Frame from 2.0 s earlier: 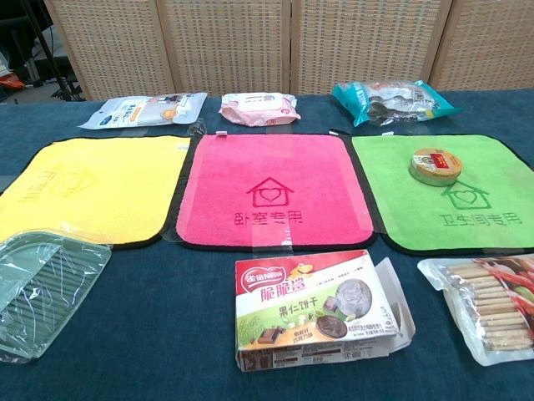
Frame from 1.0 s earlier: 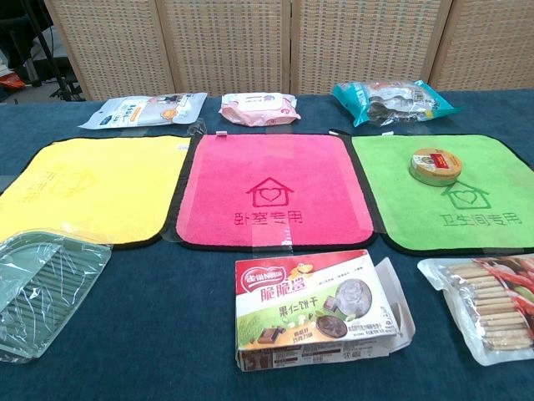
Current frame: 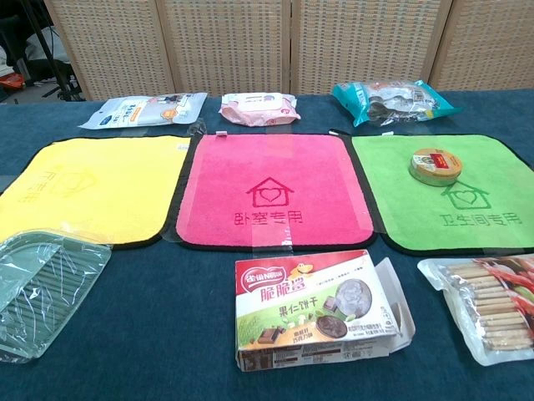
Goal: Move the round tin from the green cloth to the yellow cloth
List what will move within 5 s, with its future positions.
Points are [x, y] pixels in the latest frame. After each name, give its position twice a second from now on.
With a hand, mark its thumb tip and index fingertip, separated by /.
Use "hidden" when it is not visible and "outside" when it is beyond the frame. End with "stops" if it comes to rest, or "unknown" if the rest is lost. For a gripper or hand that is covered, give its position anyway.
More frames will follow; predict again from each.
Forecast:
round gold tin: [436, 167] [436, 167] [436, 167] [436, 167] [430, 170] [418, 174] [404, 178] [396, 184] [384, 193] [365, 202] [352, 213]
right robot hand: outside [486, 150]/[483, 109] [459, 148]/[461, 114] [440, 154]/[444, 125] [423, 162]/[427, 133] [404, 168]/[407, 137] [390, 172]/[393, 140] [382, 178]/[386, 146] [368, 191]/[372, 156] [344, 200]/[350, 163] [324, 209]/[331, 170]

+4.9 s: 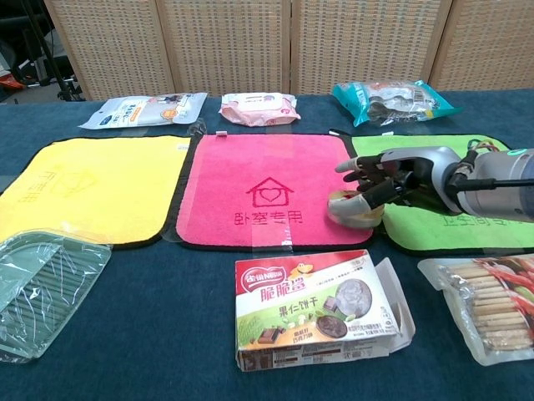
round gold tin: [355, 210] [337, 228] stops
right robot hand: [330, 207]/[336, 170] [302, 214]/[308, 170] [315, 200]/[318, 156] [367, 203]/[356, 147] [439, 202]/[418, 135] [532, 199]/[522, 125] outside outside outside outside outside
left robot hand: outside outside outside outside outside outside outside outside [46, 117]/[119, 89] [148, 113]/[217, 103] [262, 143]/[332, 143]

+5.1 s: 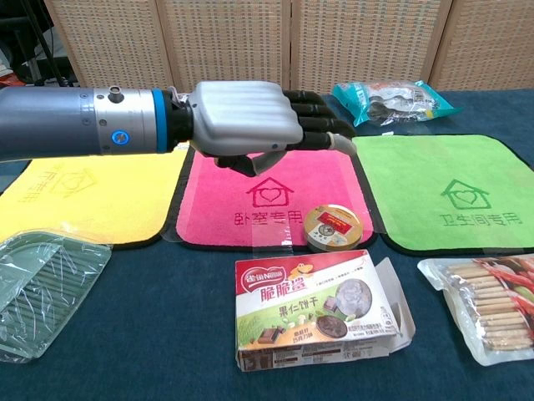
round gold tin: [333, 229] [333, 229] [333, 229] [333, 229] [329, 226] [305, 213] [263, 197] [204, 189] [142, 205] [128, 204] [128, 204]
left robot hand: [284, 151]/[355, 152] [293, 185]/[364, 188] [287, 213]/[355, 219] [285, 228]/[353, 235] [276, 229]/[341, 235] [247, 219]/[311, 222] [199, 206]/[262, 207] [140, 193]/[203, 194] [87, 176]/[150, 174] [99, 142]/[162, 126] [120, 161]/[173, 99]

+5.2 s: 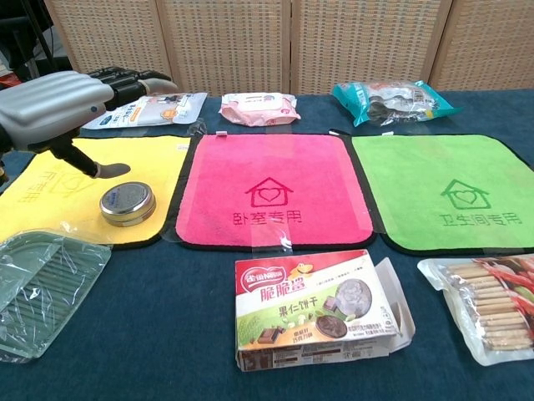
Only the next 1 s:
left robot hand: [128, 169]/[177, 88] [45, 199]/[72, 101] outside

